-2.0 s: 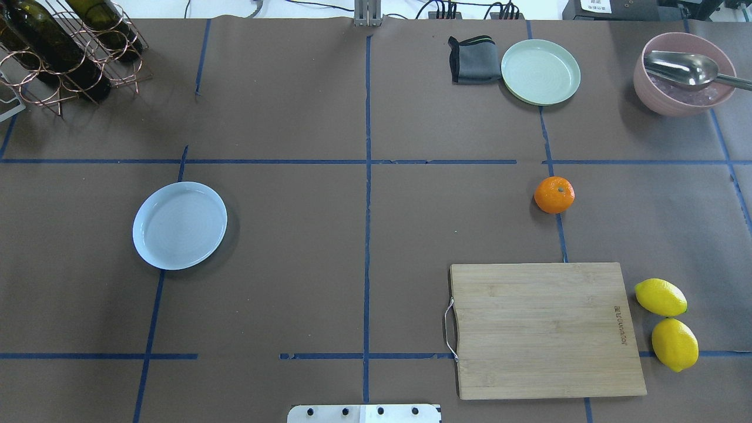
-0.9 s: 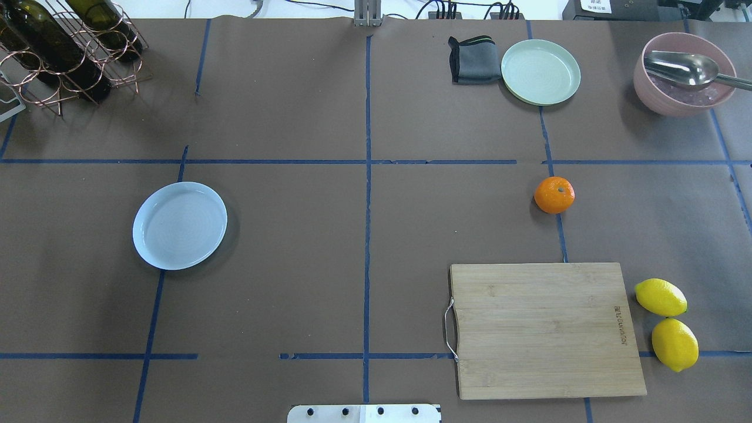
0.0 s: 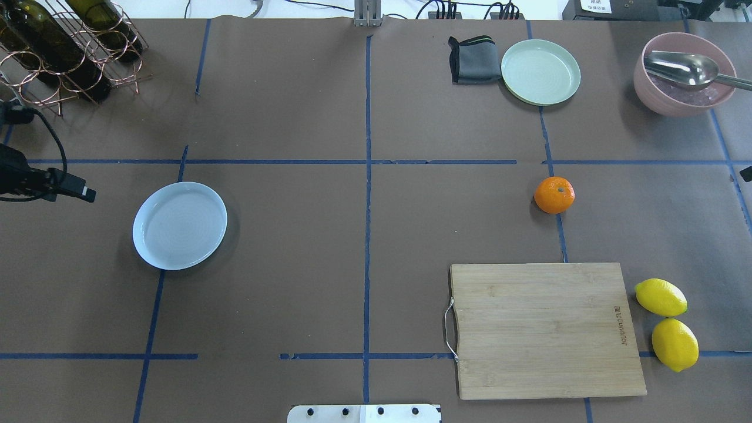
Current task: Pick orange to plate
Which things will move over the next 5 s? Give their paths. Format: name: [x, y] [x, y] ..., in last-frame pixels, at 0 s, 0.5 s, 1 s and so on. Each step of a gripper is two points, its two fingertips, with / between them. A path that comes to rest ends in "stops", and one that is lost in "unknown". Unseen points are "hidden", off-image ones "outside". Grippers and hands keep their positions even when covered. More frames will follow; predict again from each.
light blue plate: [180, 226] [180, 226] [180, 226] [180, 226] [181, 226] [213, 216] [299, 205] [354, 227] [366, 233] [373, 237] [374, 237]
robot's left gripper: [55, 196]/[92, 197] [91, 213]/[128, 215] [111, 218]/[145, 220] [120, 222]/[151, 224] [140, 223]/[148, 223] [170, 209]/[172, 209] [261, 201]/[262, 201] [317, 233]/[318, 233] [326, 238]/[327, 238] [323, 235]/[331, 234] [294, 234]/[330, 228]
robot's right gripper: [746, 177]/outside [744, 180]/outside [743, 183]/outside [743, 183]/outside [742, 183]/outside [740, 183]/outside [734, 182]/outside [726, 183]/outside [725, 184]/outside [696, 174]/[728, 164] [606, 163]/[643, 158]

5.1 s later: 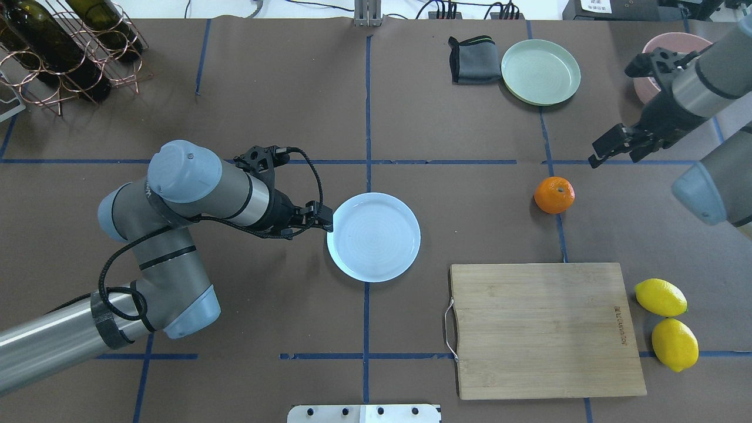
orange: [553, 195] [553, 195] [553, 195] [553, 195] [553, 195] [545, 193] [496, 198] [420, 216] [377, 228] stops
robot's left gripper: [292, 233]/[329, 227] [290, 230]/[327, 224] [289, 230]/[326, 223] [288, 228]/[326, 221] [288, 228]/[326, 221] [289, 227]/[328, 219] [267, 222]/[306, 216] [243, 222]/[281, 219] stops
robot's right gripper: [592, 164]/[630, 159] [545, 181]/[585, 172] [538, 192]/[578, 181] [537, 198]/[577, 186] [533, 199]/[571, 187] [531, 197]/[561, 189] [472, 186]/[504, 183] [381, 205]/[415, 208] [359, 226]/[393, 229] stops

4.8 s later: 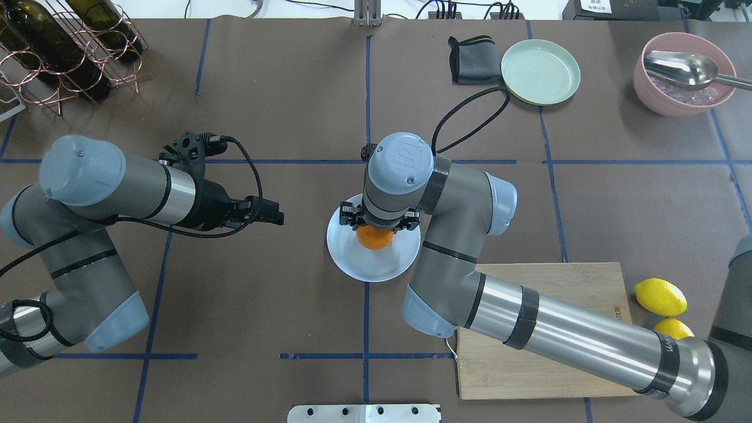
robot's left gripper: [241, 223]/[280, 219] [241, 221]/[279, 218] [200, 201]/[238, 202] [49, 135]/[85, 156] outside outside outside outside outside outside outside
robot's right gripper: [357, 226]/[393, 229] [350, 224]/[393, 228] [388, 199]/[434, 206] [519, 165]/[563, 166] [658, 138]/[702, 130] outside outside outside outside outside outside

